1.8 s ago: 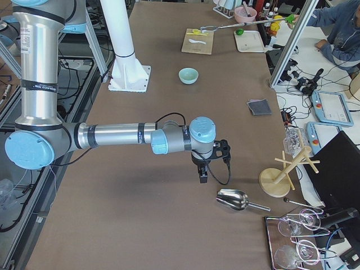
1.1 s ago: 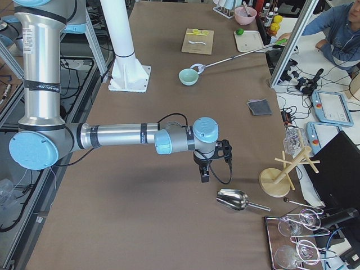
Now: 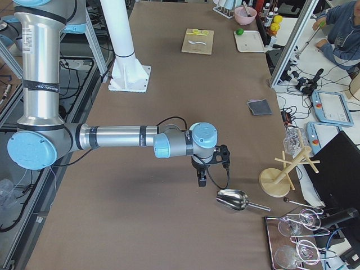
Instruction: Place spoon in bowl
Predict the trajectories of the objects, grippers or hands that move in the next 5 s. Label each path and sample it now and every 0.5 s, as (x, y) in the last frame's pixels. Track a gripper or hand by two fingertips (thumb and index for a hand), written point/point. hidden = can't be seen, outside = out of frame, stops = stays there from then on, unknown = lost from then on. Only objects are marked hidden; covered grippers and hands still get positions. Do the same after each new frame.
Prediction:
mint green bowl: (202, 133) (202, 133) (202, 133) (202, 133) (202, 133) (202, 134) (202, 134) (205, 122) (206, 111) (200, 97) (195, 86)
green-handled reacher tool: (308, 42) (309, 47) (309, 52) (310, 57) stops
left gripper: (202, 186)/(202, 179) (200, 186)/(200, 179) (199, 185)/(199, 178) (197, 184)/(197, 178) (198, 173)/(198, 166) (199, 161)/(199, 154) (199, 149)/(200, 143) (202, 135)/(202, 130) (203, 121)/(203, 118) (197, 107)/(198, 104) (192, 95)/(193, 92)
right gripper: outside outside outside outside outside outside (205, 28)/(206, 25) (203, 35)/(203, 31) (201, 41)/(201, 37) (200, 43)/(201, 40) (199, 47)/(200, 44)
hand on the left: (321, 24)/(316, 27) (320, 28)/(314, 31) (318, 32)/(313, 35) (317, 36)/(312, 39) (317, 34)/(312, 39) (317, 33)/(312, 39) stops
hand on the right: (317, 44)/(316, 47) (316, 40)/(314, 43) (315, 36)/(312, 40) (314, 32)/(311, 37) (317, 34)/(314, 38) (319, 36)/(317, 40) (321, 38)/(320, 41) stops

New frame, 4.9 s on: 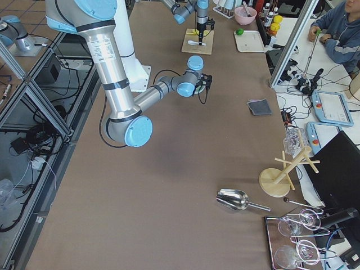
mint green bowl: (195, 86) hidden hidden hidden (190, 78) stops
white spoon: (196, 43) (191, 51) (186, 60) (181, 69) (184, 77) stops
left gripper: (192, 95)/(193, 92) (193, 96)/(193, 92) (193, 97)/(194, 92) (194, 97)/(194, 92) (195, 110)/(196, 105) (198, 126)/(198, 120) (201, 147)/(201, 141) (201, 167)/(201, 161) (202, 187)/(202, 180) stops
right gripper: (200, 45)/(201, 43) (196, 53)/(196, 51) (191, 61)/(192, 59) (187, 69)/(187, 66) (191, 71)/(192, 67) (203, 53)/(204, 49) (207, 32)/(208, 29) (204, 21)/(204, 18) (200, 10)/(200, 7) stops
hand on the left: (318, 32)/(312, 38) (318, 32)/(312, 38) (318, 32)/(312, 38) (318, 32)/(312, 38) (318, 32)/(312, 38) (318, 32)/(312, 38) (318, 32)/(312, 38) (318, 32)/(312, 38) (318, 32)/(312, 38) (326, 25)/(323, 28) (336, 17)/(336, 16)

